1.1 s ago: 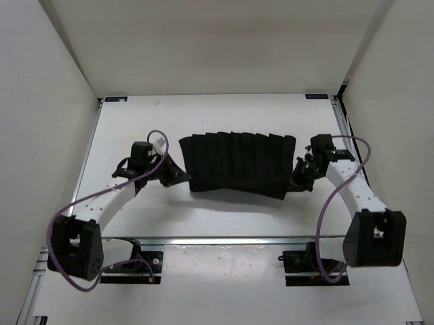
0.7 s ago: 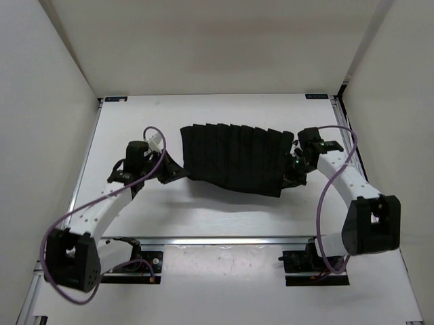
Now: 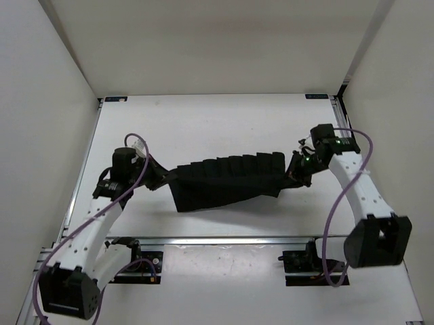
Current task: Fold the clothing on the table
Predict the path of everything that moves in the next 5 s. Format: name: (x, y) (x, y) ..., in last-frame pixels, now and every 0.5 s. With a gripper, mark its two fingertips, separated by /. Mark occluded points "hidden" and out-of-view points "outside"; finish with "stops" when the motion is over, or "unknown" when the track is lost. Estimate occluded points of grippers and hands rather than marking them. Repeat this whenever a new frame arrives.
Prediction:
black pleated skirt: (226, 181) (218, 171) (209, 163) (199, 170) (199, 170) (199, 170) (204, 175) (213, 183) stops
robot's left gripper: (175, 176)/(175, 176) (173, 165)/(173, 165) (168, 167)/(168, 167) (161, 177)/(163, 175) (157, 159)/(163, 154) (156, 182)/(156, 182) (155, 188)/(155, 188) (157, 187)/(157, 187) (155, 173)/(155, 173) (150, 175)/(150, 175) (153, 184)/(153, 184)
robot's right gripper: (279, 187)/(279, 187) (270, 168)/(270, 168) (255, 143)/(255, 143) (242, 127)/(246, 133) (238, 125)/(244, 128) (244, 137)/(244, 137) (245, 158)/(245, 158) (261, 183)/(267, 184) (269, 188)/(282, 197) (258, 182)/(268, 190) (249, 180)/(250, 181)

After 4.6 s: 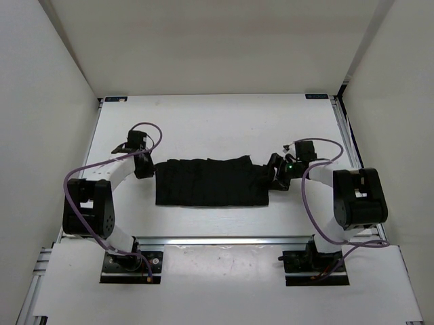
black pleated skirt: (212, 182) (216, 182) (220, 181) (216, 179) (206, 176) (201, 178) stops
robot's left gripper: (151, 175)/(151, 175) (153, 184)/(153, 184) (169, 183)/(169, 183) (185, 184)/(185, 184) (186, 186)/(186, 186) (180, 187)/(180, 187) (168, 181)/(168, 181) (189, 168)/(189, 168) (183, 192)/(183, 192) (180, 195)/(180, 195) (174, 193)/(175, 192)
robot's right gripper: (257, 179)/(267, 187) (249, 182)/(249, 182) (267, 180)/(267, 180) (243, 162)/(243, 162) (202, 162)/(202, 162) (186, 171)/(186, 171) (186, 172)/(188, 175) (215, 162)/(215, 162) (223, 163)/(223, 163) (216, 177)/(216, 177) (217, 182)/(217, 182)

